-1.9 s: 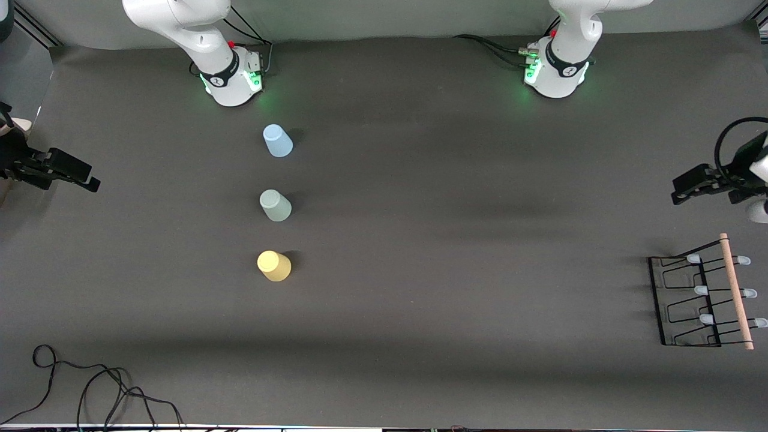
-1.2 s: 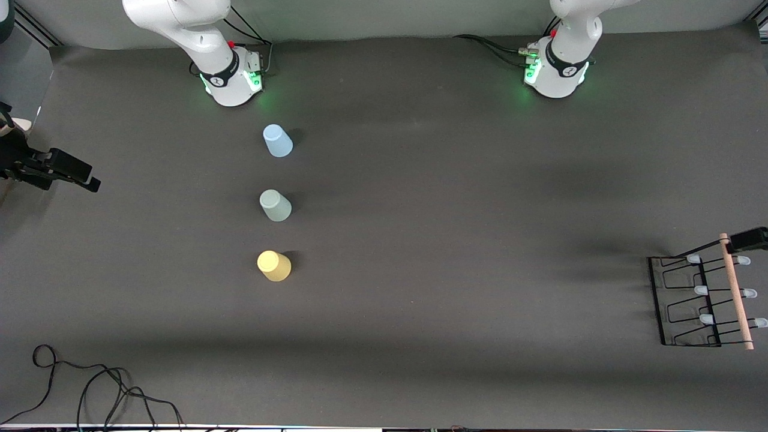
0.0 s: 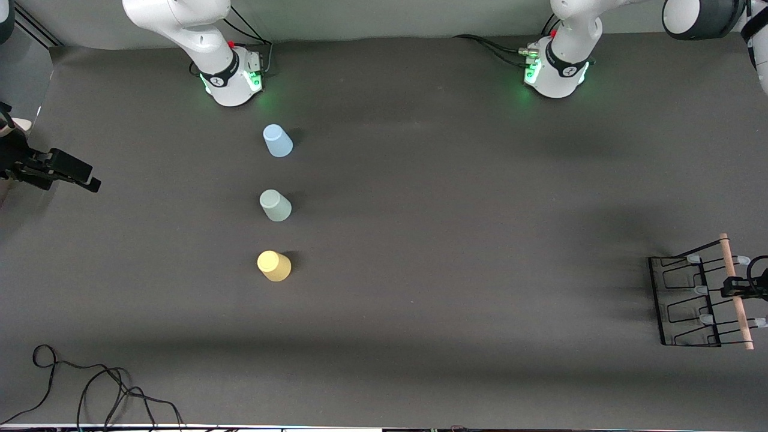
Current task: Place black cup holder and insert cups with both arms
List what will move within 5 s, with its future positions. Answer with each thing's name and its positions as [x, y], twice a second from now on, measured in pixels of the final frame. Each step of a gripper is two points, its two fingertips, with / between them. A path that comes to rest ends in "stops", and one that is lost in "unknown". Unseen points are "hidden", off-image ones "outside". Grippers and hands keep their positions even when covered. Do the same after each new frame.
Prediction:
black wire cup holder with wooden handle: [703, 296] [701, 292] [665, 276] [579, 243] [490, 224] [447, 211] [434, 202] stops
robot's left gripper: [725, 292]/[740, 294] [729, 291]/[737, 291] [691, 274]/[698, 275] [593, 240]/[600, 240] [492, 217]/[499, 217] [447, 200]/[453, 200] [433, 196]/[439, 196] [425, 193]/[431, 193] [428, 192]/[434, 192] [427, 191]/[441, 191] [433, 196]/[470, 192]
robot's right gripper: [52, 186]/[97, 188] [53, 185]/[98, 188] [53, 186]/[98, 188] [53, 186]/[97, 188] [53, 185]/[97, 188] [53, 185]/[97, 187] [53, 185]/[97, 187] [57, 182]/[101, 184] [103, 179]/[147, 177] [152, 184]/[193, 183] [185, 186]/[221, 186]

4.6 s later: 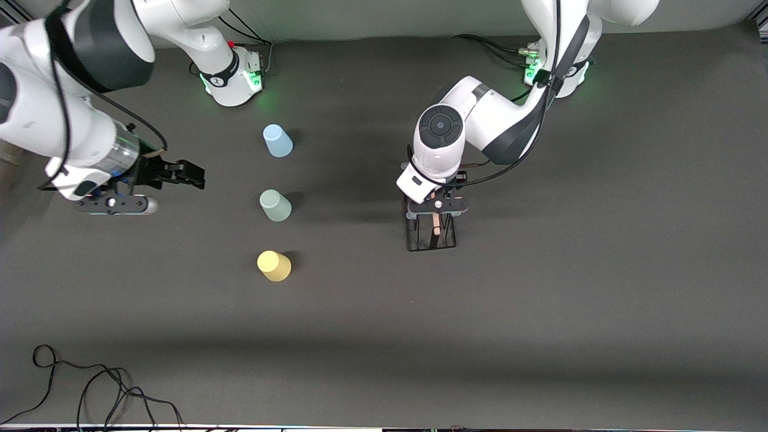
pale green cup: [276, 205] [276, 205] [276, 205] [276, 205] [276, 205] [277, 207] [280, 206] [300, 193] [334, 175] [375, 171] [395, 170]
robot's left gripper: [424, 192]/[444, 191] [448, 201]/[488, 196] [585, 213]/[629, 209] [681, 209]/[728, 202] [693, 187]/[744, 181] [697, 185]/[752, 181] [690, 190]/[745, 190] [698, 197]/[754, 197] [695, 207]/[754, 209] [679, 193]/[734, 195] [679, 177]/[734, 179]
robot's right gripper: [162, 185]/[201, 185] [195, 188]/[230, 188] [218, 196]/[250, 197] [232, 203]/[262, 204] [257, 205]/[286, 206] [260, 206]/[282, 208] [262, 209]/[282, 211] [279, 192]/[301, 196] [315, 168]/[338, 175] [366, 165]/[389, 173] [378, 164]/[400, 172]

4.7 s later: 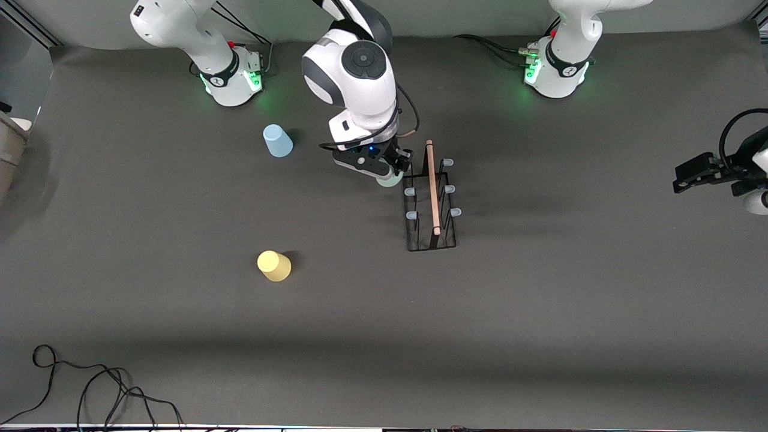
pale green cup: [388, 170] [399, 169] [403, 175] stops
robot's right gripper: [373, 165]/[395, 173] [383, 163]/[405, 171] [390, 169]/[411, 176] [385, 168]/[417, 179] [345, 188]/[379, 201] [275, 225]/[310, 233] [238, 253]/[272, 259] [246, 262]/[278, 267] [246, 264]/[277, 270] [250, 264]/[281, 270] [257, 266]/[279, 270]

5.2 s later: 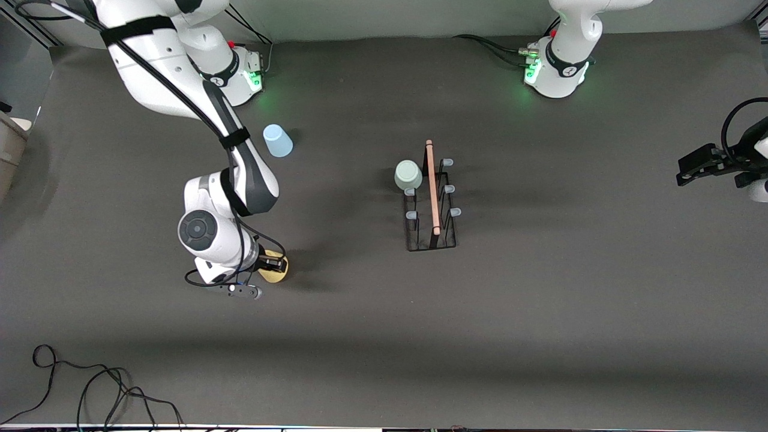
yellow cup: [271, 266] [312, 250] [353, 234] [391, 221] [402, 221] [408, 221] [411, 221] stops
robot's right gripper: [256, 265]/[278, 269] [269, 254]/[291, 259] [332, 230]/[355, 239] [378, 214]/[400, 225] [386, 215]/[408, 226] [394, 213]/[416, 223] [392, 210]/[421, 223] [382, 213]/[414, 227] [294, 200]/[333, 211] [166, 176]/[209, 181] [85, 174]/[126, 178]

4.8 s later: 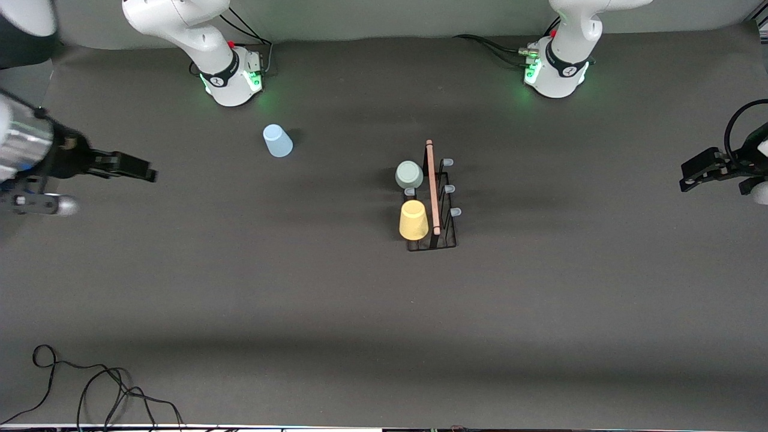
robot's right gripper: [114, 173]/[156, 177] [76, 184]/[118, 189] [89, 187]/[133, 189] [86, 187]/[129, 190] [82, 187]/[126, 190] [85, 184]/[129, 186] [73, 176]/[118, 180] [73, 174]/[118, 177] [80, 175]/[126, 177] [67, 175]/[112, 180] [72, 176]/[116, 180]

